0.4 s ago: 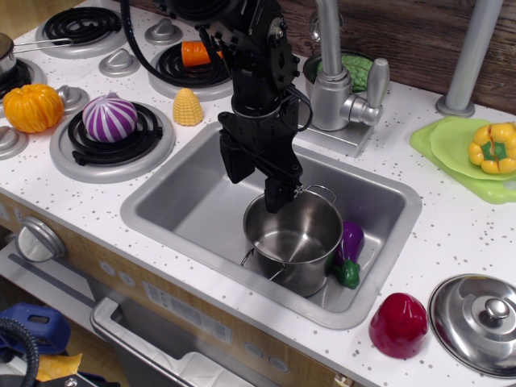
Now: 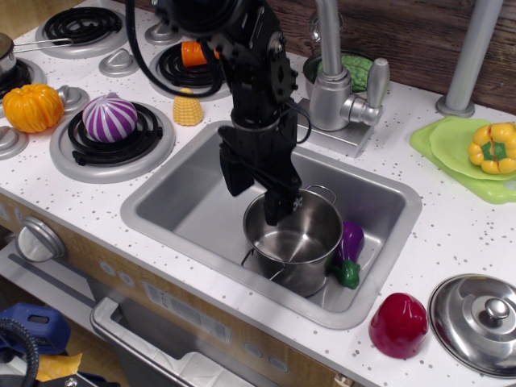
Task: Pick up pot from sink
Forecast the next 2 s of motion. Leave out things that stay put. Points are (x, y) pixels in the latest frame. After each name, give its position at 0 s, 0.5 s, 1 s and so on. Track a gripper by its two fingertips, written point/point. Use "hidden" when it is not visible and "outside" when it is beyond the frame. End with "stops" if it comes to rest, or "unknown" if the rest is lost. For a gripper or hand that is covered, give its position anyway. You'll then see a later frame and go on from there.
stainless steel pot: (293, 241) (293, 241) (295, 243) (294, 240) (289, 206)
black robot gripper: (236, 193)/(272, 223) (236, 212)/(264, 233) (244, 228)/(257, 235) (245, 214)/(255, 221) (246, 168)/(255, 175)

